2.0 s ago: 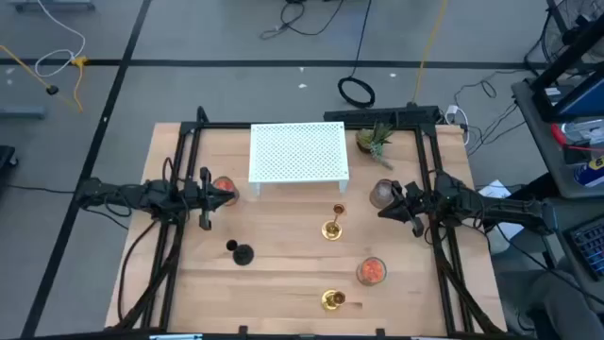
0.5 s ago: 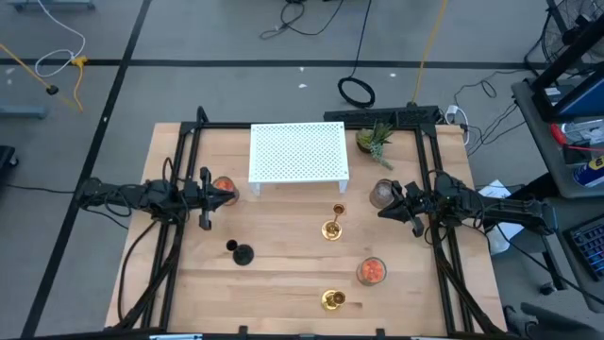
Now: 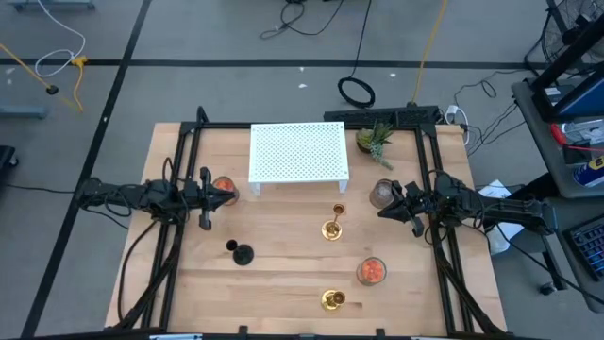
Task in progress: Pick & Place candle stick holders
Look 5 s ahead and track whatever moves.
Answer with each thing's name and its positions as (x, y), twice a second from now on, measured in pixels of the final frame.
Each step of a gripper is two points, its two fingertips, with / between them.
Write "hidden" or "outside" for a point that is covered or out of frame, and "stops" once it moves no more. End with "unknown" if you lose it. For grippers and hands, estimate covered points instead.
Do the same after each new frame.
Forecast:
robot's right gripper: (378, 215)/(378, 215) (378, 215)/(378, 215) (378, 215)/(378, 215) (378, 215)/(378, 215) (378, 215)/(378, 215) (378, 216)/(378, 216) (378, 215)/(378, 215) (376, 192)/(376, 192) (383, 170)/(383, 170) (377, 196)/(376, 188) (359, 215)/(356, 201)

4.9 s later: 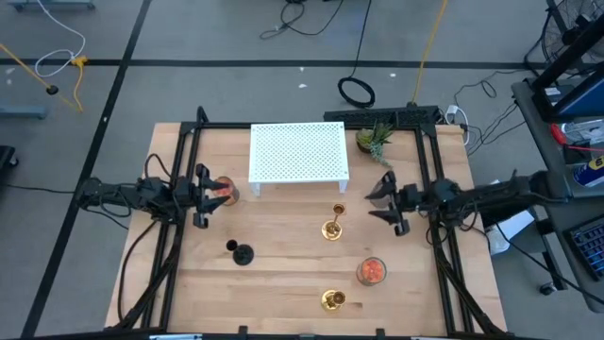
gold candlestick holder: (334, 222) (334, 222) (334, 222) (332, 215) (331, 178) (333, 132) (335, 117) stops
robot's left gripper: (231, 186)/(231, 197) (230, 186)/(230, 197) (232, 188)/(232, 199) (233, 190)/(233, 200) (233, 189)/(233, 200) (233, 189)/(233, 200) (233, 189)/(233, 199) (233, 189)/(233, 199) (236, 198)/(235, 209) (236, 206)/(234, 217) (236, 217)/(232, 227)
robot's right gripper: (368, 213)/(364, 199) (338, 221)/(335, 208) (325, 225)/(323, 216) (326, 211)/(326, 211) (319, 175)/(319, 174) (333, 107)/(333, 107) (329, 102)/(329, 102) (328, 104)/(329, 102) (322, 113)/(327, 105) (327, 112)/(335, 101) (326, 122)/(333, 110)

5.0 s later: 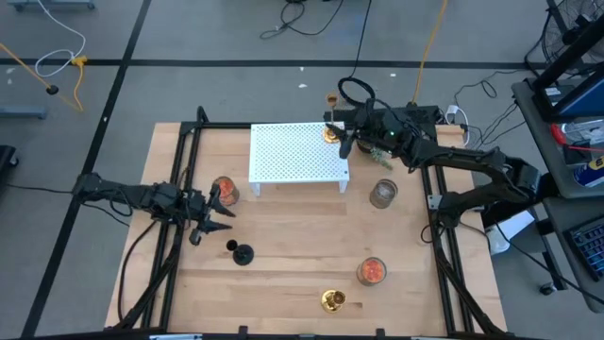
robot's left gripper: (236, 218)/(232, 229) (237, 230)/(233, 239) (236, 241)/(231, 251) (239, 245)/(234, 254) (239, 245)/(234, 255) (239, 245)/(234, 255) (239, 245)/(234, 255) (238, 245)/(233, 254) (241, 241)/(236, 250) stops
robot's right gripper: (326, 123)/(333, 112) (332, 138)/(338, 125) (333, 142)/(339, 130) (336, 142)/(344, 132) (330, 135)/(337, 126) (331, 133)/(339, 125) (332, 135)/(339, 127) (336, 133)/(343, 124) (334, 147)/(340, 136) stops

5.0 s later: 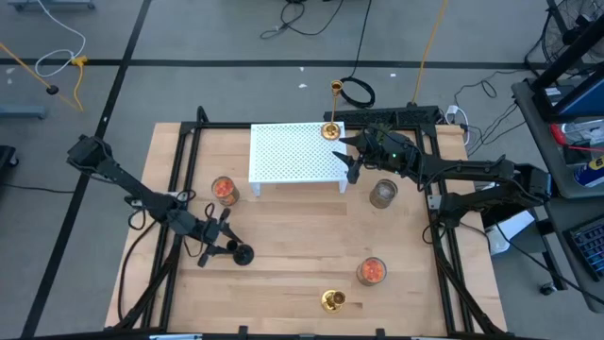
black candlestick holder: (240, 252) (255, 230) (271, 209) (288, 174) (299, 136) (298, 124) stops
robot's left gripper: (243, 245)/(238, 255) (244, 250)/(243, 251) (264, 231)/(264, 232) (294, 165)/(294, 165) (306, 126)/(307, 127) (299, 113)/(300, 114) (298, 114)/(299, 116) (295, 116)/(299, 121) (291, 120)/(296, 130) (267, 142)/(270, 154) (252, 180)/(249, 194)
robot's right gripper: (333, 151)/(338, 139) (333, 151)/(338, 139) (331, 149)/(337, 138) (326, 165)/(330, 152) (326, 168)/(330, 155) (326, 169)/(330, 156) (326, 169)/(330, 156) (326, 176)/(329, 163) (338, 181)/(341, 167) (355, 236)/(349, 223) (351, 279)/(341, 267)

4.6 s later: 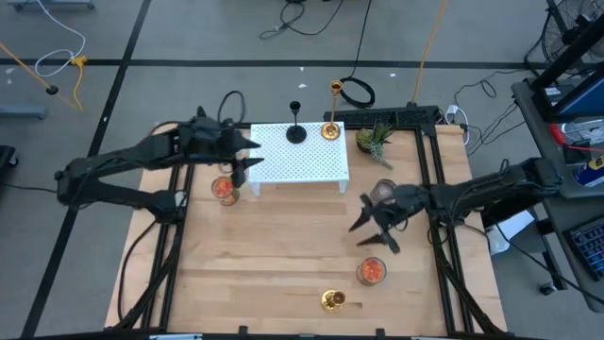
gold candlestick holder: (333, 299) (333, 299) (333, 299) (329, 293) (301, 250) (289, 228) (290, 227) (289, 227) (288, 226) stops
robot's left gripper: (260, 147)/(263, 159) (254, 189)/(250, 203) (258, 226)/(251, 240) (253, 239)/(246, 252) (260, 235)/(254, 248) (288, 233)/(286, 247) (295, 233)/(294, 247) (292, 223)/(293, 236) (298, 216)/(299, 229) (299, 223)/(299, 224) (298, 225)/(298, 225)
robot's right gripper: (356, 245)/(349, 232) (345, 284)/(336, 271) (335, 313)/(325, 301) (322, 297)/(321, 297) (285, 238)/(285, 237) (280, 228)/(280, 228) (280, 227)/(280, 227) (280, 225)/(280, 225) (279, 220)/(279, 219) (278, 218)/(278, 217) (280, 221)/(280, 212)

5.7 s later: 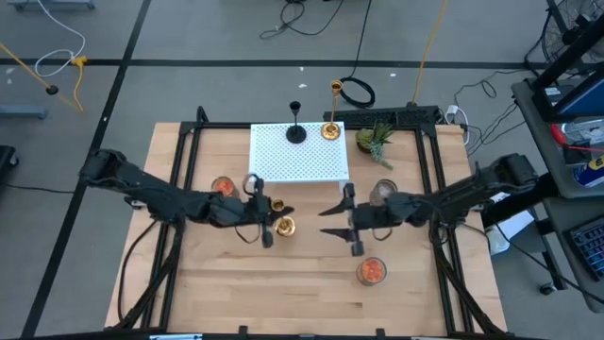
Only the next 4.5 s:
gold candlestick holder: (282, 218) (260, 178) (249, 128) (257, 118) stops
robot's left gripper: (294, 209)/(294, 209) (263, 161)/(263, 161) (252, 109)/(253, 109) (265, 96)/(265, 96) (267, 97)/(267, 98) (266, 97)/(268, 99) (267, 97)/(268, 99) (263, 95)/(269, 102) (253, 102)/(258, 111) (234, 146)/(237, 154)
robot's right gripper: (320, 228)/(318, 214) (332, 225)/(331, 211) (329, 208)/(328, 195) stops

